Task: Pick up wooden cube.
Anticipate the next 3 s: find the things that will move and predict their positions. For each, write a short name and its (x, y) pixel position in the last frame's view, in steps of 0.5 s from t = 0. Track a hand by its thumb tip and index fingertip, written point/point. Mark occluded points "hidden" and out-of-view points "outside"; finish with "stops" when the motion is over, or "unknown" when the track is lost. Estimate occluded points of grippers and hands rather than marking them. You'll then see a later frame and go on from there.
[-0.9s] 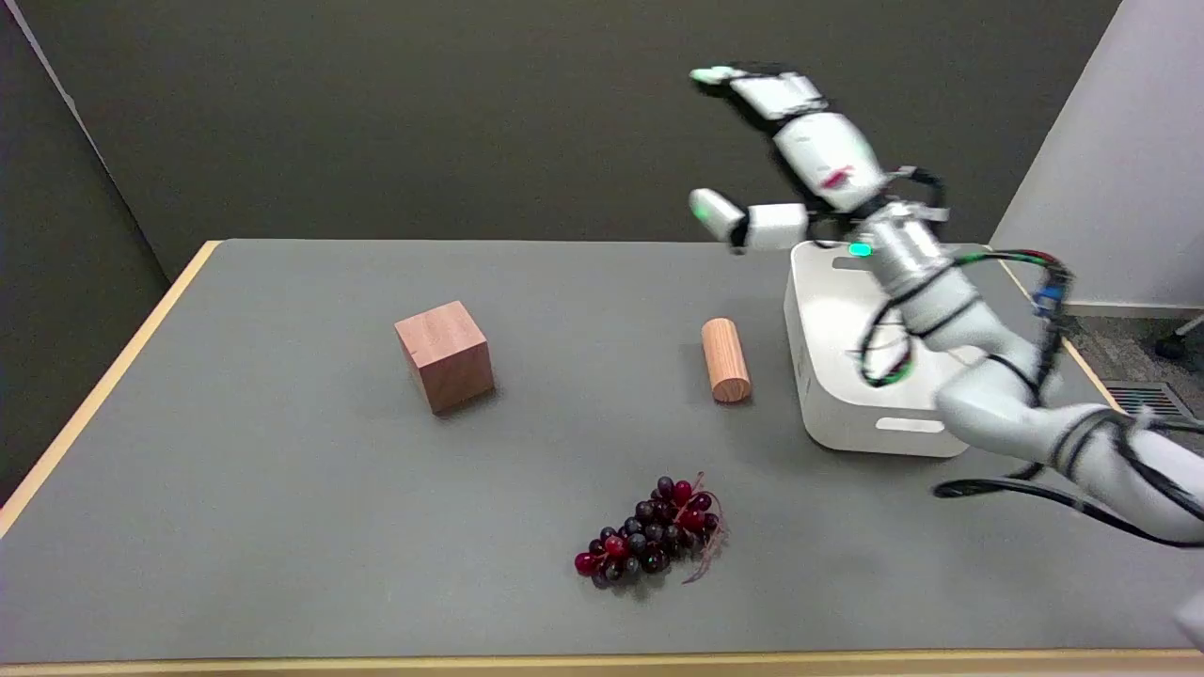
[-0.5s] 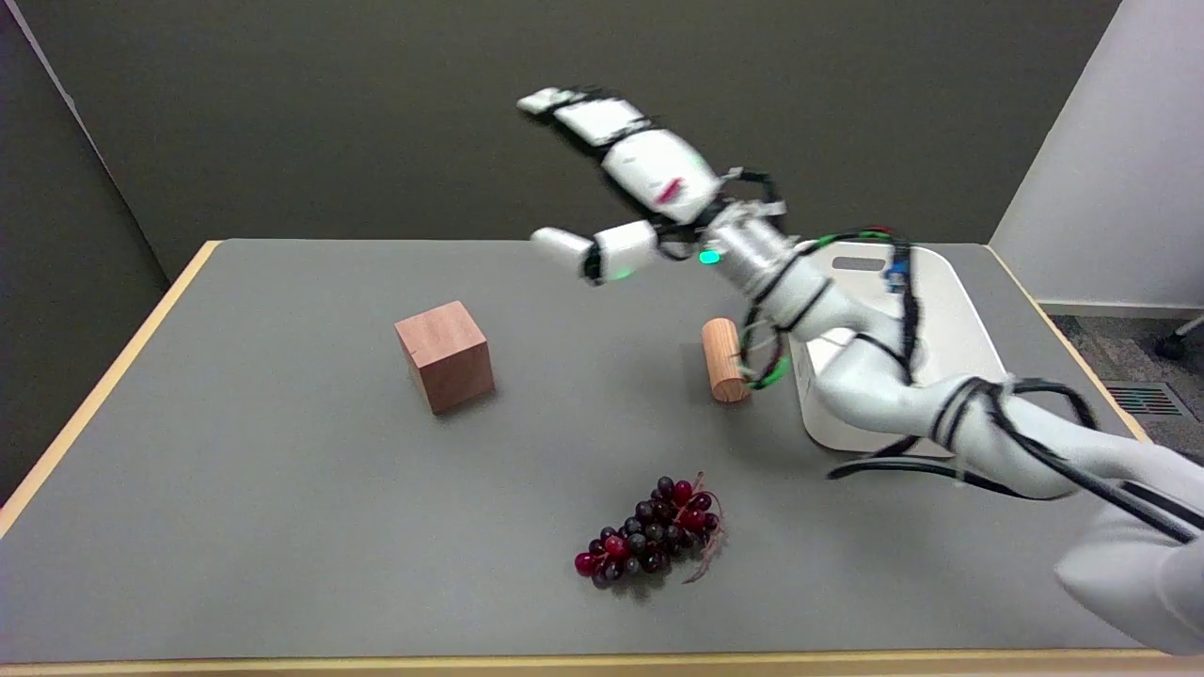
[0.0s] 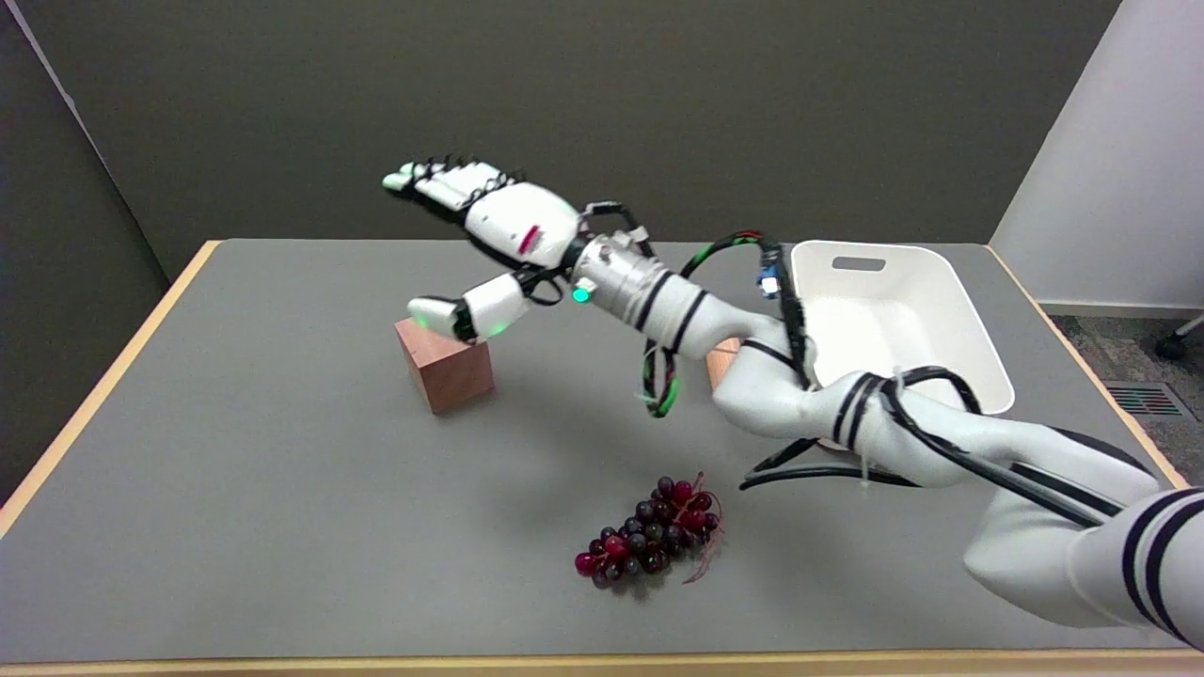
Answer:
wooden cube: (444, 357) (444, 357) (444, 357) (444, 357) (453, 341) (464, 321) (470, 308)
white robot hand: (412, 308)/(386, 182) (393, 354)/(365, 242) (407, 372)/(381, 270) (435, 383)/(404, 285) (452, 374)/(427, 273) (467, 360)/(451, 255) (476, 352)/(465, 244)

